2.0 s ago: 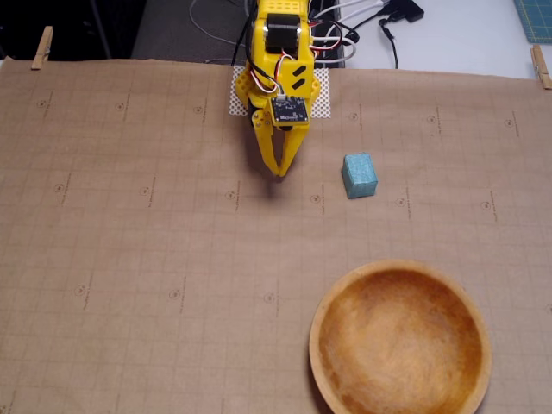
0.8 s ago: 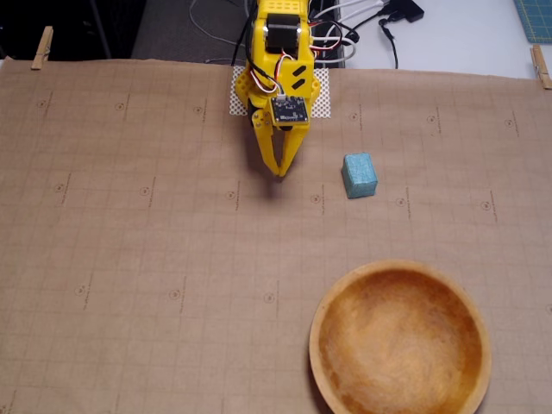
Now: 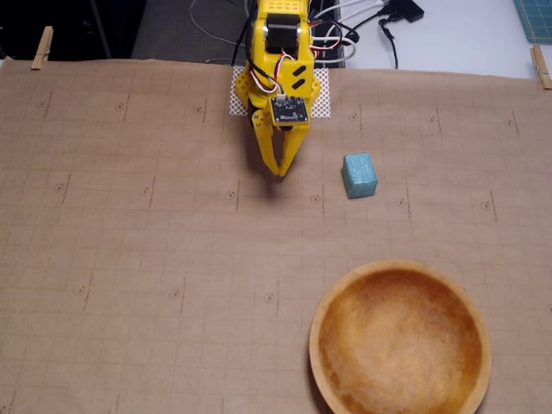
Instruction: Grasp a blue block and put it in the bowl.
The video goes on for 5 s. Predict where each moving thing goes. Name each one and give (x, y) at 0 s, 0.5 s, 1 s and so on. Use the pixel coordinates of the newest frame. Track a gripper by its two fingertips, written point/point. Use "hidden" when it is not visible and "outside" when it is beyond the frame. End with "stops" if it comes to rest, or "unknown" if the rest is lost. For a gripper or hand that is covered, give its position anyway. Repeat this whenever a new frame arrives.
gripper: (279, 177)/(279, 177) (280, 174)/(280, 174) (283, 151)/(283, 151) (280, 144)/(280, 144) (304, 145)/(258, 148) (343, 167)/(285, 182) (372, 158)/(322, 181) (383, 150)/(335, 177) (377, 157)/(328, 180) (376, 172)/(326, 192) (381, 172)/(333, 193)

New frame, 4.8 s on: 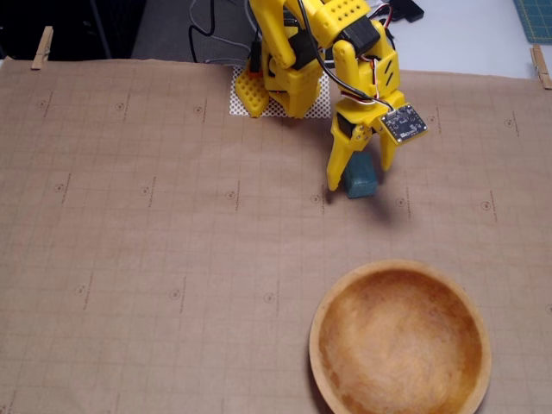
blue block: (360, 175) (360, 175) (358, 176) (359, 176) (365, 173) (363, 165) (362, 158) (363, 159) (375, 197) (392, 247) (403, 299)
gripper: (384, 171)/(336, 193) (372, 173)/(325, 193) (366, 174)/(318, 191) (369, 177)/(339, 189) (370, 178)/(353, 184) (385, 176)/(367, 184) (383, 160)/(363, 168) (369, 163)/(345, 169) (380, 203)/(357, 208) (402, 259)/(378, 265) (414, 312)/(390, 318)

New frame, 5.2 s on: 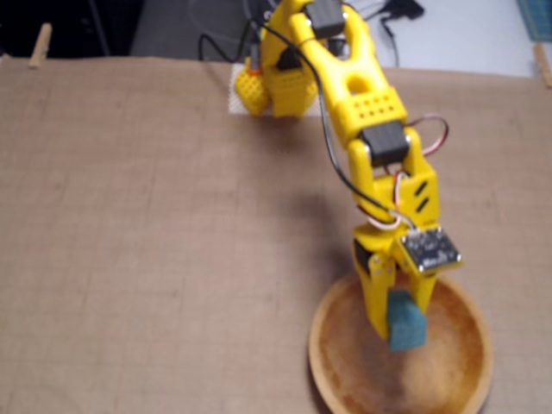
blue block: (405, 320) (405, 336) (402, 354) stops
gripper: (413, 329)/(390, 335) (412, 347)/(388, 353) (416, 344)/(363, 359) (422, 309)/(365, 325) (387, 225)/(326, 238) (324, 180)/(267, 183) (287, 179)/(274, 179) (280, 176)/(280, 176) stops

